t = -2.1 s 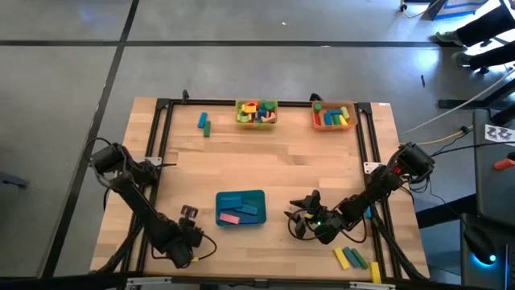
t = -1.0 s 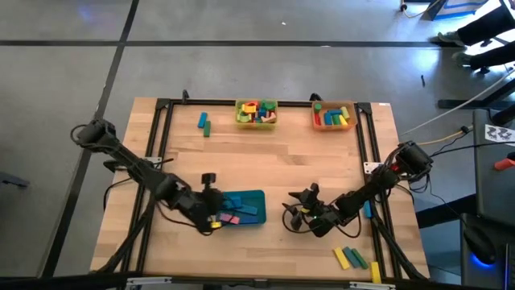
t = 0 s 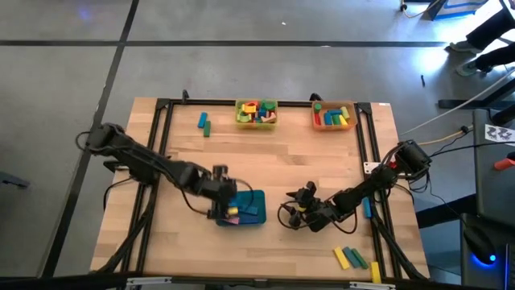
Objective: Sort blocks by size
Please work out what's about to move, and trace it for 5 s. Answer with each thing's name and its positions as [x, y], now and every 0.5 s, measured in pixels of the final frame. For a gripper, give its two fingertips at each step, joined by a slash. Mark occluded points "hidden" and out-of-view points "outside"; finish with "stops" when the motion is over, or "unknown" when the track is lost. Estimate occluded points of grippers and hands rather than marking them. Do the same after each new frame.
green rectangular block: [207, 129] hidden hidden hidden hidden hidden hidden [238, 187] [246, 207] [251, 200] [252, 201]
robot's left gripper: [232, 191]/[231, 202] [214, 127]/[219, 135] [205, 121]/[212, 126] [204, 127]/[210, 131] [205, 129]/[211, 132] [208, 131]/[211, 133] [224, 140]/[227, 143] [236, 189]/[236, 195] [247, 206]/[246, 212] [248, 198]/[247, 208] [226, 153]/[229, 164]

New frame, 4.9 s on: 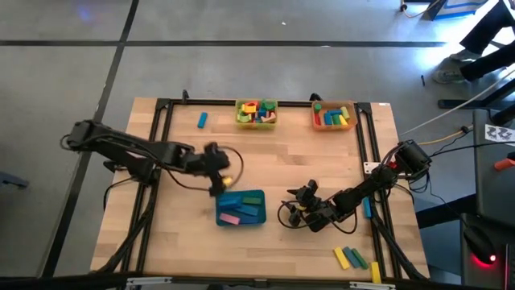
blue rectangular block: [202, 120] hidden hidden hidden [202, 120] [202, 120] hidden [240, 190] [245, 199] [250, 205] [252, 205]
robot's left gripper: [232, 166]/[233, 178] [206, 116]/[214, 125] [198, 111]/[207, 117] [198, 116]/[206, 121] [201, 117]/[208, 122] [204, 121]/[207, 123] [216, 131]/[218, 134] [235, 168]/[235, 173] [246, 203]/[245, 208] [250, 202]/[250, 207] [250, 197]/[249, 208]

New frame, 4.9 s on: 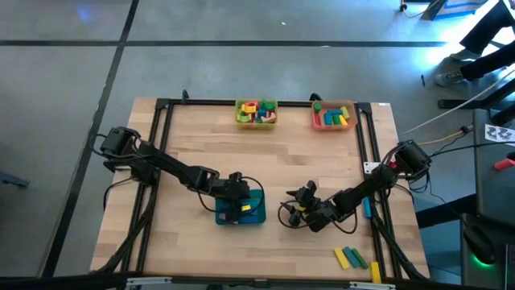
yellow rectangular block: [341, 258] [341, 258] [341, 258] hidden hidden hidden hidden hidden hidden hidden [254, 194]
robot's left gripper: [250, 198]/[250, 208] [237, 202]/[234, 214] [229, 207]/[225, 218] stops
robot's right gripper: [281, 202]/[287, 193] [281, 207]/[286, 196] [300, 233]/[305, 224] [330, 266]/[341, 261] [330, 260]/[341, 254] [310, 226]/[320, 221] [321, 221]/[330, 213] [319, 221]/[326, 214] [318, 220]/[322, 216] [289, 209]/[292, 204] [251, 194]/[253, 188]

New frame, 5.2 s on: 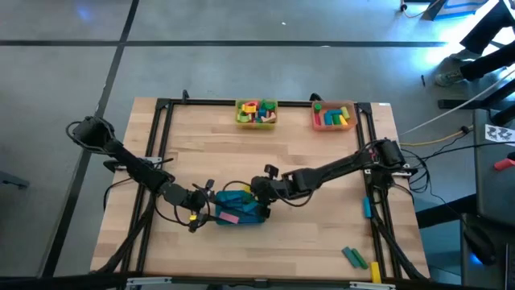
robot's right gripper: [252, 195]/[254, 189] [256, 199]/[260, 187] [316, 193]/[325, 181] [354, 205]/[364, 199] [364, 205]/[365, 205] [371, 208]/[371, 208] [347, 206]/[348, 206] [338, 208]/[344, 205] [334, 210]/[344, 206] [335, 211]/[338, 210] [312, 213]/[315, 211]

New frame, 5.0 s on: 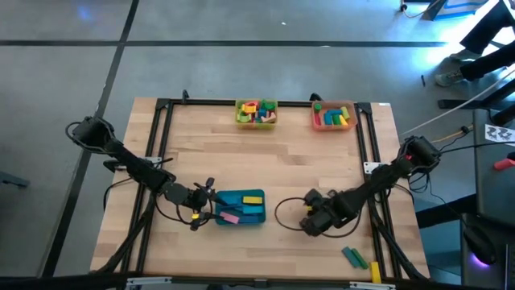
robot's right gripper: [312, 213]/[315, 211] [259, 211]/[259, 208] [248, 208]/[248, 204] [249, 216]/[250, 206] [270, 223]/[271, 213] [310, 241]/[315, 234] [330, 248]/[339, 243] [340, 264]/[353, 258] [346, 262]/[357, 257] [349, 261]/[360, 256] [349, 257]/[361, 252]

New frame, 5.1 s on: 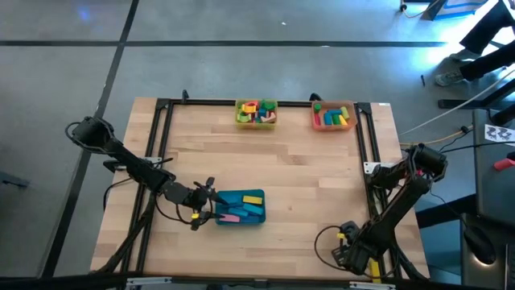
green rectangular block: hidden hidden hidden hidden [272, 200] [254, 186] [251, 191] [249, 194] stops
robot's right gripper: [350, 256]/[360, 251] [354, 252]/[356, 251] [355, 251]/[357, 249] [316, 225]/[318, 223] [266, 200]/[267, 198] [249, 186]/[251, 183] [247, 191]/[251, 182] [257, 200]/[262, 188] [291, 221]/[297, 211] [322, 239]/[334, 231] [335, 249]/[351, 243]

